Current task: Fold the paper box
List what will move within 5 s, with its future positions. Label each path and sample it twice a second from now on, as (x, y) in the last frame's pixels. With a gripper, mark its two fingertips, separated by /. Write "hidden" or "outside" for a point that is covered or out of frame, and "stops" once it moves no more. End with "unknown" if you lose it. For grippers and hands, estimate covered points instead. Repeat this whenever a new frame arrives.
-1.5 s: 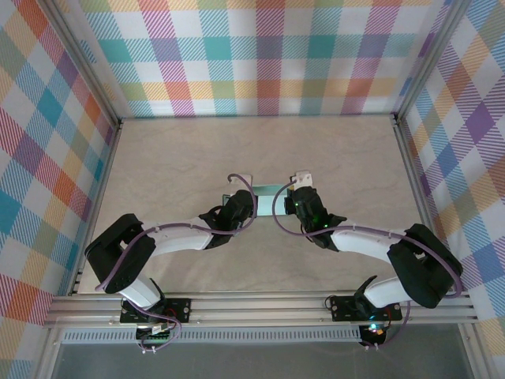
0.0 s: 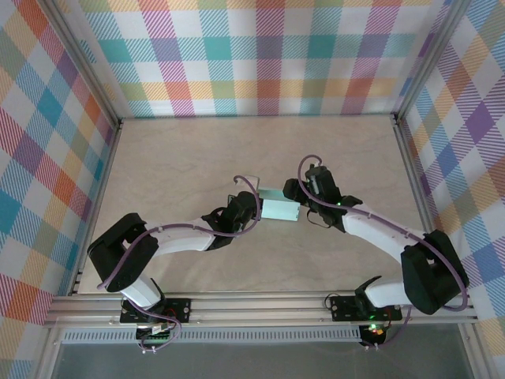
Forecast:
robot's left gripper: (254, 192)/(254, 192) (252, 193)/(255, 193) (246, 195)/(256, 197) (246, 200)/(258, 203) (237, 194)/(263, 200) (236, 194)/(256, 188) (245, 197)/(253, 193) (250, 194)/(253, 192) stops
robot's right gripper: (289, 186)/(306, 192) (288, 189)/(303, 195) (288, 190)/(303, 196) (287, 190)/(303, 196) (288, 190)/(303, 196) (286, 191)/(302, 196) (286, 191)/(301, 197) (286, 192)/(301, 198) (283, 192)/(300, 198) (291, 189)/(303, 196) (298, 193)/(298, 193)

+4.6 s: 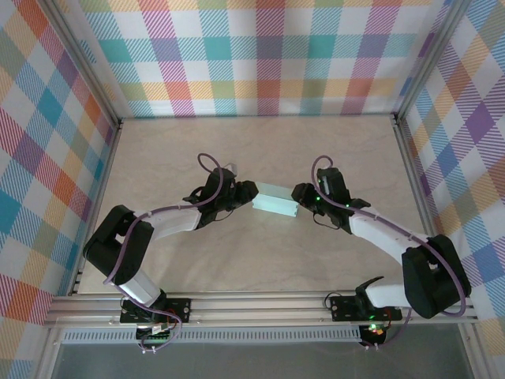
light blue paper box: (276, 200) (275, 198) (275, 197) (275, 195) (275, 195) (275, 195) (275, 195) (275, 197) (277, 169) stops
robot's left gripper: (249, 193)/(255, 190) (249, 192)/(255, 189) (249, 191)/(255, 188) (248, 191)/(255, 188) (251, 189)/(254, 187) (249, 189)/(254, 187) (250, 189)/(255, 187) (248, 190)/(256, 187) (215, 188)/(235, 178) (204, 196)/(225, 185) (197, 192)/(220, 184)
robot's right gripper: (294, 192)/(301, 197) (294, 192)/(301, 196) (297, 196)/(297, 196) (295, 194)/(300, 198) (299, 196)/(300, 196) (285, 188)/(307, 176) (290, 207)/(299, 187) (295, 202)/(298, 194) (296, 181)/(301, 171) (291, 179)/(296, 165) (289, 186)/(299, 162)

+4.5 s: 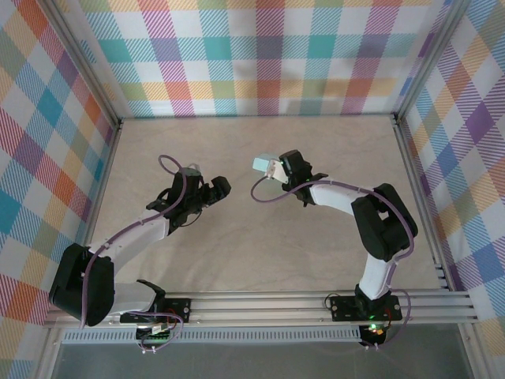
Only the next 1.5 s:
robot's left gripper: (204, 196)/(225, 185) (197, 192)/(220, 184) (153, 190)/(181, 185) (163, 191)/(188, 189)
robot's right gripper: (291, 179)/(296, 165) (289, 186)/(299, 161) (330, 178)/(358, 172) (334, 185)/(360, 186)

